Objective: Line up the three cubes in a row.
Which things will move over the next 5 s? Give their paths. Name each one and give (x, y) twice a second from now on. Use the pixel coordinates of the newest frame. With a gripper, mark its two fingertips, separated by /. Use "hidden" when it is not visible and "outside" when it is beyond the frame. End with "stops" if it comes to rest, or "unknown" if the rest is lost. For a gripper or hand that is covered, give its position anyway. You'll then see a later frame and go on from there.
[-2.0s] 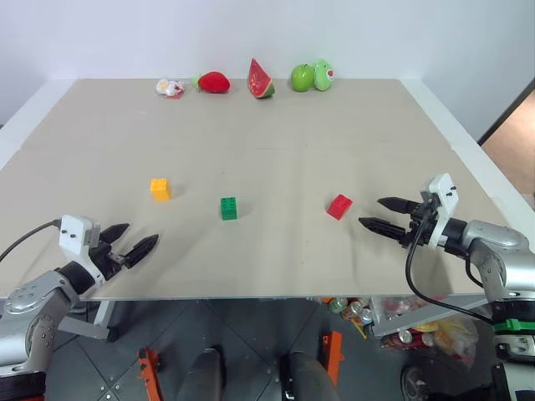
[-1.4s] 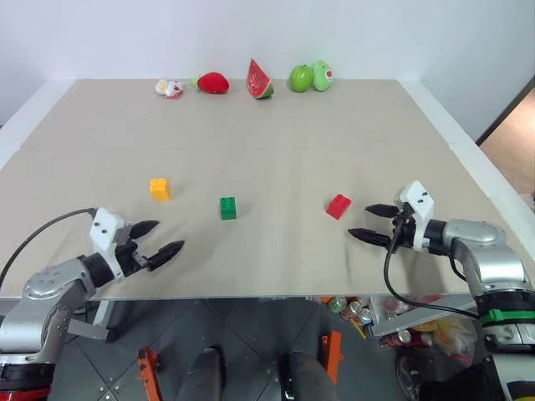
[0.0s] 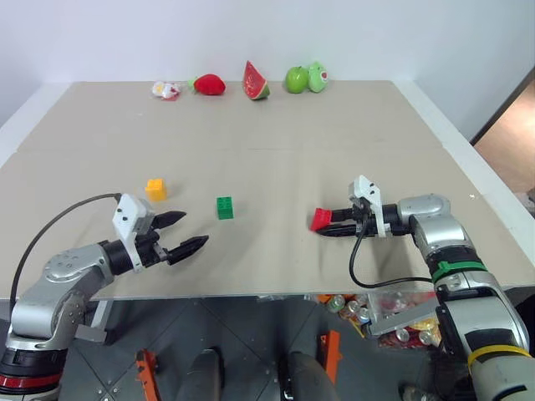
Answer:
red toy brick: (321, 220) (309, 226) stops
green toy brick: (225, 208) (225, 208) (225, 208) (226, 207) (227, 206) (230, 206) (265, 217) (273, 225) (268, 218) (271, 223) (265, 222)
left gripper: (186, 213)/(209, 236) (177, 217)/(201, 239) (190, 212)/(211, 233) (207, 204)/(226, 225) (225, 195)/(242, 216) (230, 201)/(242, 216) (265, 212)/(274, 228) (273, 218)/(281, 236) (267, 212)/(276, 229) (270, 217)/(279, 235) (266, 213)/(275, 244)
right gripper: (323, 216)/(315, 231) (311, 220)/(306, 238) (314, 208)/(310, 232) (318, 194)/(316, 224) (323, 180)/(321, 216) (326, 177)/(322, 212) (355, 177)/(346, 207) (368, 182)/(356, 211) (372, 178)/(359, 206) stops

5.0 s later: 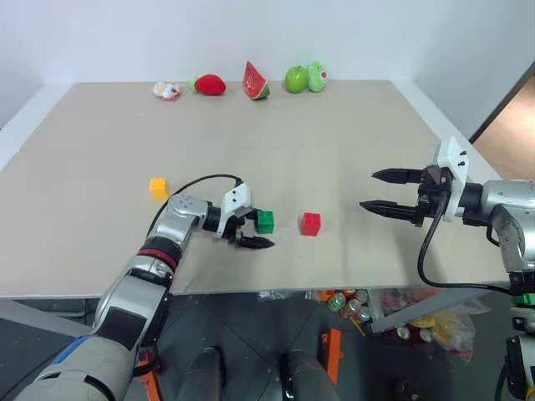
yellow toy brick: (158, 189) (153, 189) (153, 189) (154, 189) (154, 189) (154, 189) (173, 189) (198, 204) (211, 212) (224, 220) (221, 221)
left gripper: (266, 213)/(275, 244) (229, 204)/(241, 230) (157, 187)/(180, 201) (117, 188)/(148, 193) (131, 188)/(160, 193) (145, 189)/(171, 194) (166, 186)/(185, 195) (196, 201)/(207, 213) (209, 208)/(219, 222) (223, 216)/(230, 231) (208, 216)/(215, 236)
right gripper: (371, 175)/(359, 204) (355, 170)/(342, 197) (318, 155)/(301, 180) (300, 153)/(283, 178) (296, 166)/(283, 194) (292, 179)/(283, 210) (301, 177)/(292, 208) (326, 186)/(318, 215) (340, 191)/(331, 220) (353, 197)/(343, 226) (354, 195)/(345, 223)

